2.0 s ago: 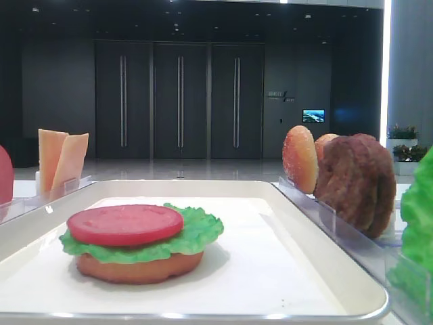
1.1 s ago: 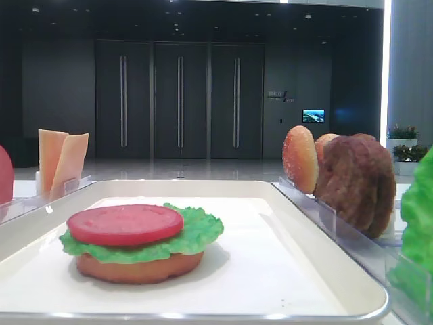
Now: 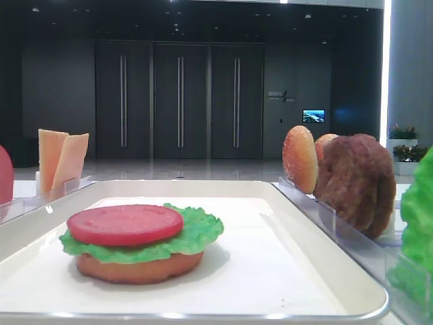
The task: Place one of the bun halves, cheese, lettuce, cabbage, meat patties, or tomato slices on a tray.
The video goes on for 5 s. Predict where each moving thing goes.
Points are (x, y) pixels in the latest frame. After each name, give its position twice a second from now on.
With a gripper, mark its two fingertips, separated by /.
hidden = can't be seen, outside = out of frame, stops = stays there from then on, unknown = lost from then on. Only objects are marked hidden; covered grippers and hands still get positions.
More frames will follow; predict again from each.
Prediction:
robot's right gripper: outside outside outside outside outside (346, 19)/(395, 35) (294, 63)/(341, 78) (287, 115)/(335, 128) (299, 127)/(346, 138) (308, 128)/(353, 139) (290, 123)/(333, 135)

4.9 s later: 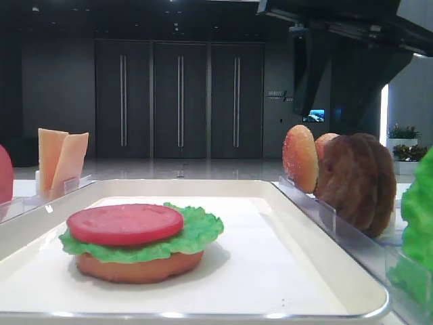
robot's right gripper: (292, 123)/(335, 135) (289, 122)/(332, 134) (297, 138)/(340, 149) (296, 138)/(339, 149) (296, 138)/(339, 150) (295, 138)/(339, 150) (292, 134)/(336, 146) (298, 135)/(342, 147) (303, 139)/(347, 150) (299, 138)/(342, 149) (289, 137)/(333, 149)

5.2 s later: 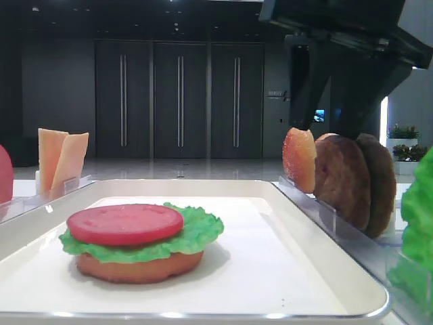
brown meat patty: (343, 183) (343, 183) (335, 183) (336, 183) (335, 183) (335, 183) (336, 183) (337, 183) (345, 171) (343, 90) (371, 61)
robot's right gripper: (289, 137)/(333, 149) (293, 139)/(336, 150) (301, 159)/(347, 170) (298, 162)/(344, 172) (288, 156)/(333, 166) (293, 157)/(338, 166) (294, 195)/(339, 202) (302, 198)/(335, 203) (330, 197)/(340, 198) (319, 82)/(330, 85) (366, 7)/(379, 13)

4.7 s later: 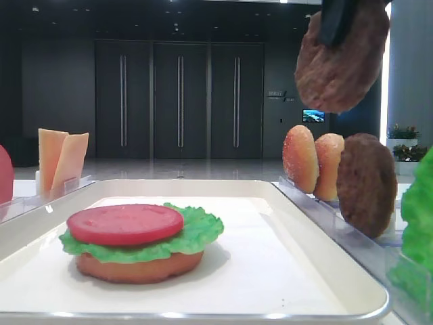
brown meat patty: (342, 54) (394, 66) (289, 26) (153, 10) (110, 63) (115, 122) (114, 150) (113, 177) (117, 184) (124, 188) (128, 192)
robot's right gripper: (332, 30)/(343, 34) (409, 18)/(424, 26) outside outside (80, 31)/(86, 47) (95, 110)/(102, 123) (91, 122)/(97, 134) (91, 155)/(97, 167) (98, 156)/(104, 166) (95, 151)/(107, 171) (86, 122)/(115, 171)

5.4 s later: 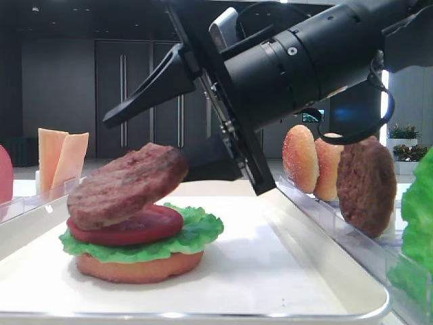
brown meat patty: (127, 186) (132, 190) (137, 194) (142, 205) (143, 211) stops
robot's right gripper: (90, 120)/(120, 169) (105, 111)/(140, 157) (123, 106)/(160, 146) (176, 54)/(218, 96) outside outside stops

